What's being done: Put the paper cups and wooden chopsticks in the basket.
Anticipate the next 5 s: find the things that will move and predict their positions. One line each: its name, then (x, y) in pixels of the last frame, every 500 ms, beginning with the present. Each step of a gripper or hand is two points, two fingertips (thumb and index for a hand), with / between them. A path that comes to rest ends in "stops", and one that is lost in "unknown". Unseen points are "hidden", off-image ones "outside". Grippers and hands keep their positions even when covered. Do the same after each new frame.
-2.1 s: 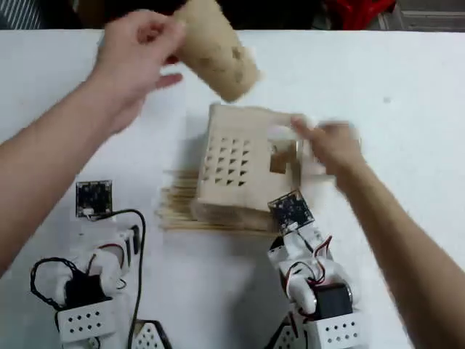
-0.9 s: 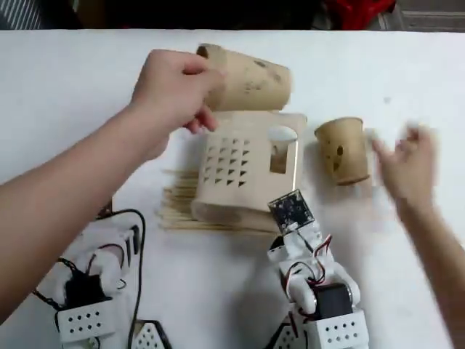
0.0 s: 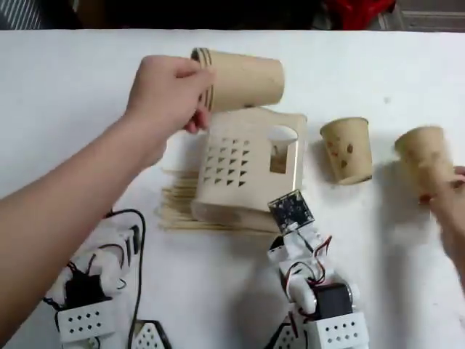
brown paper cup: (425, 163) (404, 172) stops
brown paper cup: (244, 81) (302, 120) (344, 178) (358, 219) (353, 222) stops
brown paper cup: (239, 80) (297, 118) (250, 104) (183, 115) (160, 135) (157, 144) stops
brown paper cup: (234, 79) (293, 116) (245, 102) (178, 114) (127, 121) (78, 109) (90, 166) (106, 185) stops
hand on the left: (214, 73)/(203, 67) (262, 104)/(257, 95) (214, 94)/(211, 86) (152, 101)/(147, 101) (110, 105)/(102, 107) (72, 95)/(59, 90) outside outside outside outside outside
hand on the right: (425, 168)/(452, 169) (324, 142)/(332, 97) (356, 202)/(372, 171) (388, 237)/(406, 222) (397, 242)/(413, 234) (400, 252)/(415, 243) outside outside outside outside outside

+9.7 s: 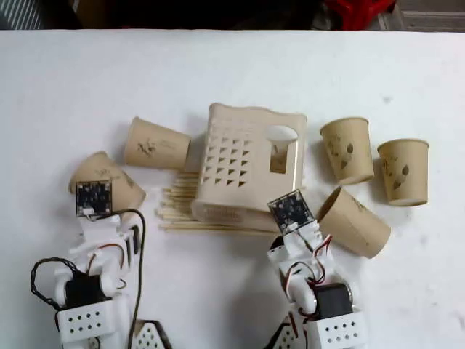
beige plastic basket: (250, 167) (250, 167) (250, 167) (250, 167) (252, 166) (264, 164) (271, 163) (271, 163) (271, 163) (265, 152) (261, 95)
right gripper: (288, 231)/(294, 228) (288, 231)/(294, 228) (288, 231)/(294, 228) (283, 232)/(290, 229) (285, 230)/(292, 227) (312, 215)/(320, 212) (323, 195)/(334, 190) (310, 166)/(328, 158) (301, 143)/(321, 132) (307, 126)/(314, 122) (313, 71)/(321, 69)

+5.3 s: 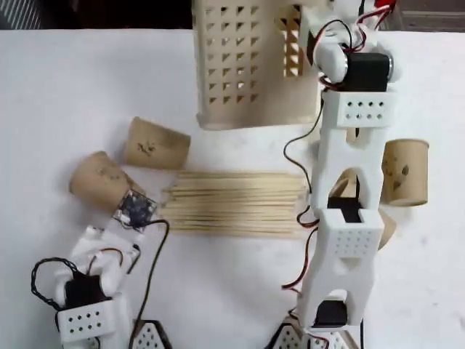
beige plastic basket: (260, 58) (253, 55) (233, 78) (237, 90) (240, 103) (245, 105) (245, 94) (240, 131) (236, 129) (235, 101) (235, 79)
right gripper: (316, 39)/(324, 37) (303, 31)/(311, 28) (280, 53)/(287, 51) (285, 66)/(292, 64) (291, 80)/(298, 77) (296, 83)/(304, 81) (297, 70)/(304, 68) (293, 97)/(300, 94) (288, 99)/(295, 96) (290, 73)/(297, 70) (295, 52)/(302, 49)
hand on the right: outside (318, 342)/(276, 340) (298, 348)/(256, 340) outside outside outside outside outside outside outside outside

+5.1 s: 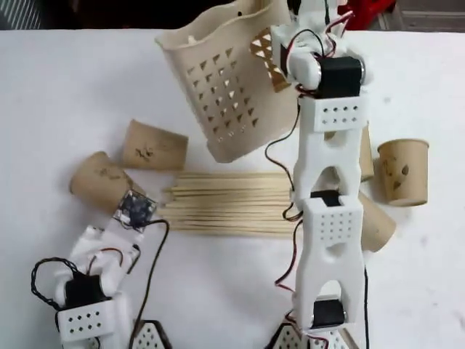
beige plastic basket: (235, 74) (240, 92) (244, 112) (245, 106) (230, 83) (233, 108) (243, 117) (255, 117) (259, 116) stops
right gripper: (296, 48)/(303, 45) (300, 67)/(307, 65) (298, 87)/(305, 84) (291, 81)/(299, 79) (282, 60)/(289, 57) (284, 89)/(292, 88) (292, 105)/(299, 104) (298, 114)/(311, 110) (297, 126)/(322, 119) (296, 153)/(325, 144) (355, 167)/(383, 162)

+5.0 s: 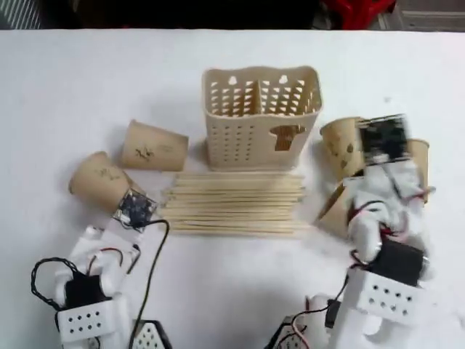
brown paper cup: (404, 172) (404, 172) (404, 172) (404, 173) (411, 184) (440, 172) (389, 147) (314, 124) (286, 59) (280, 73) (286, 102)
right gripper: (355, 167)/(383, 162) (394, 149)/(421, 153) (410, 132)/(436, 142) (406, 149)/(432, 158) (419, 168)/(434, 173) (454, 160)/(458, 164) (405, 135)/(409, 135) (332, 110)/(340, 106) (307, 48)/(315, 46) (300, 62)/(309, 59) (301, 87)/(325, 84)

